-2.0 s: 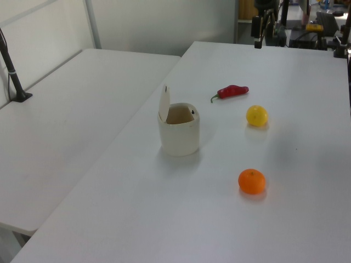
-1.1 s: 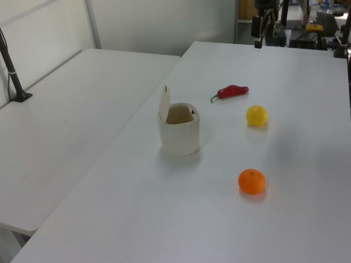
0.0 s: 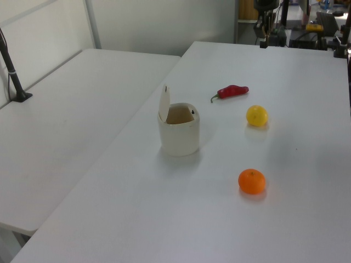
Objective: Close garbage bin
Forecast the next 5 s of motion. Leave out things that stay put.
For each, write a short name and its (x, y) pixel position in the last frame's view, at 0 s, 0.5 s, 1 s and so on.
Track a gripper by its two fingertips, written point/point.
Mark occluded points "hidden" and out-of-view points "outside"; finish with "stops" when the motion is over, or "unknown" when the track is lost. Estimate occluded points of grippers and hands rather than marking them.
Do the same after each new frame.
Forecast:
gripper: (264, 48)/(264, 48) (246, 51)/(246, 51) (209, 43)/(209, 43) (181, 56)/(181, 57) (170, 68)/(170, 68) (159, 77)/(159, 77) (156, 83)/(156, 83) (163, 83)/(163, 83) (164, 83)/(164, 83) (165, 79)/(165, 79) (158, 85)/(158, 85)

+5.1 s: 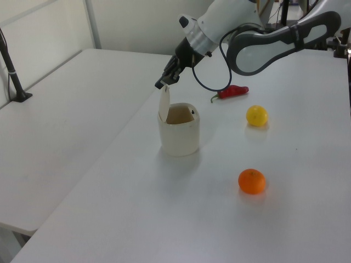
white garbage bin lid: (165, 104) (167, 105) (172, 108) (177, 111) (178, 113) stops
gripper: (157, 86)/(157, 86) (165, 93)/(165, 93) (175, 98)/(175, 98) (187, 102)/(187, 103) (190, 106)/(190, 107) (190, 109)/(190, 109) (190, 110)/(190, 110) (191, 104)/(191, 104) (216, 76)/(216, 77) (251, 49)/(251, 49) (262, 48)/(261, 48)

